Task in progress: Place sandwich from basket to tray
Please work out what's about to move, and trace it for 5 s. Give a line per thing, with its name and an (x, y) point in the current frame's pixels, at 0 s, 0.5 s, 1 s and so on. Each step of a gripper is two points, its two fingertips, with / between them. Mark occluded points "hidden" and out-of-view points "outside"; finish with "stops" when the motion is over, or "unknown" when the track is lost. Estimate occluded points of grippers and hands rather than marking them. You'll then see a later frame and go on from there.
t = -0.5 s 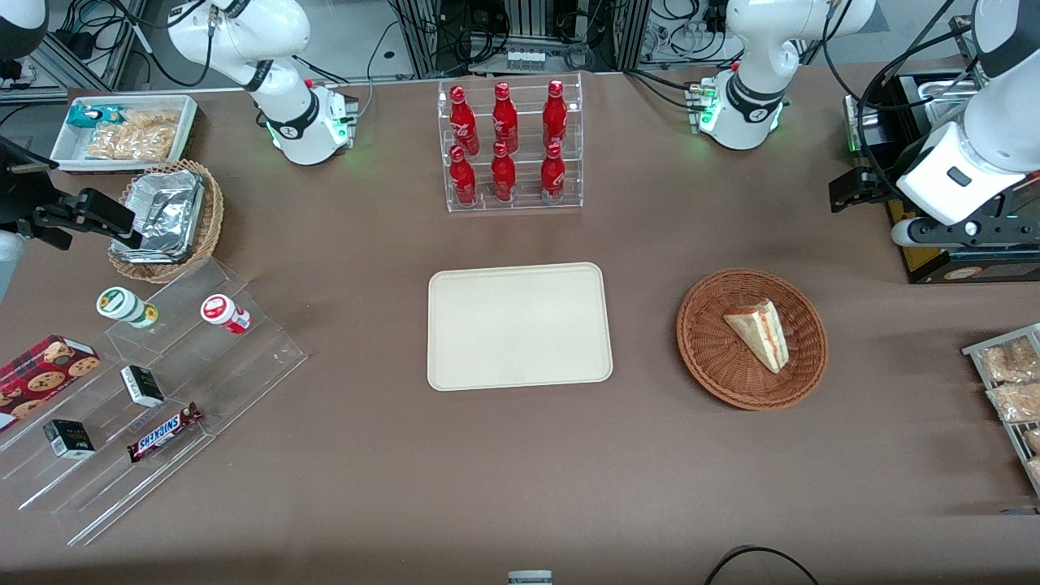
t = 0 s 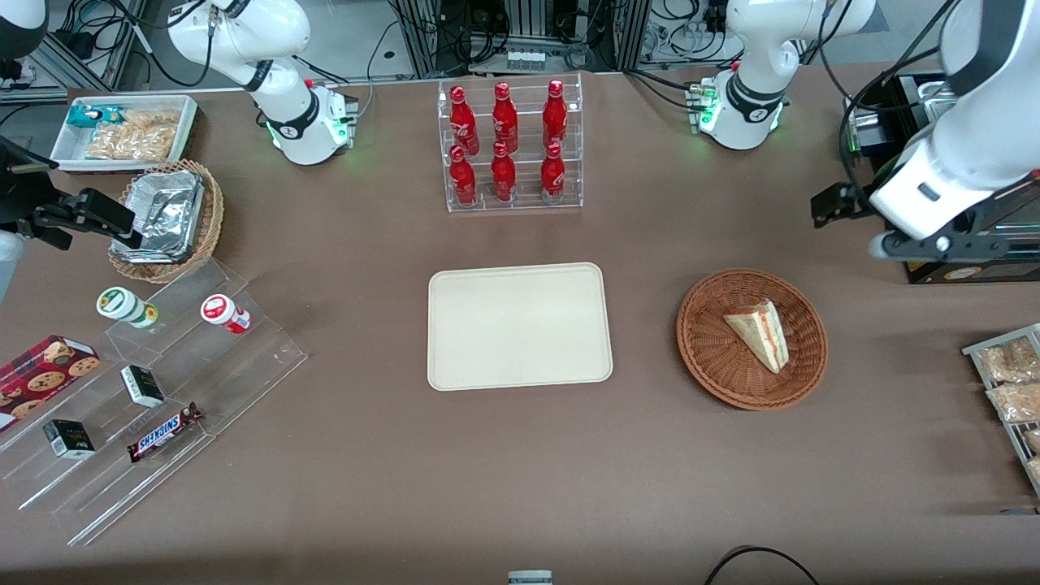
triangular sandwich: (759, 335) (759, 335) (759, 335) (759, 335) (759, 335) (759, 335) (733, 333) (694, 331) (644, 328) (573, 330) (537, 332)
gripper: (818, 224)/(883, 224) (778, 273)/(833, 274) (758, 292)/(808, 290) (755, 308)/(796, 290) (750, 329)/(783, 302) (746, 334)/(771, 313) (754, 329)/(761, 323) (740, 313)/(747, 310) (636, 304)/(643, 302) (570, 309)/(577, 308) (532, 316)/(539, 314)

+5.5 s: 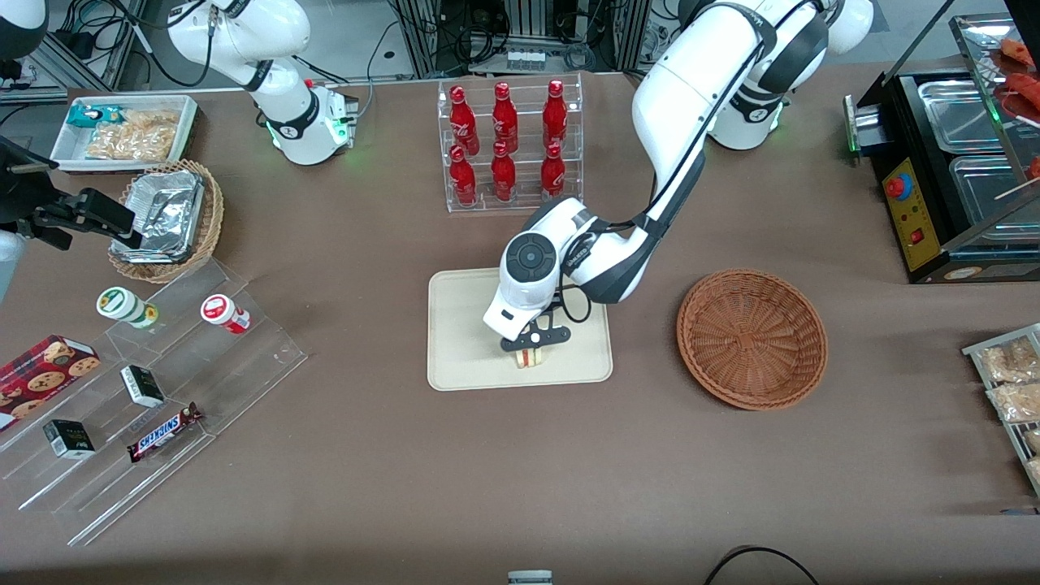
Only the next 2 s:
gripper: (520, 318)/(532, 316) (496, 322)/(537, 314) (533, 309)/(580, 296) (610, 310)/(658, 295) (692, 288)/(746, 277)

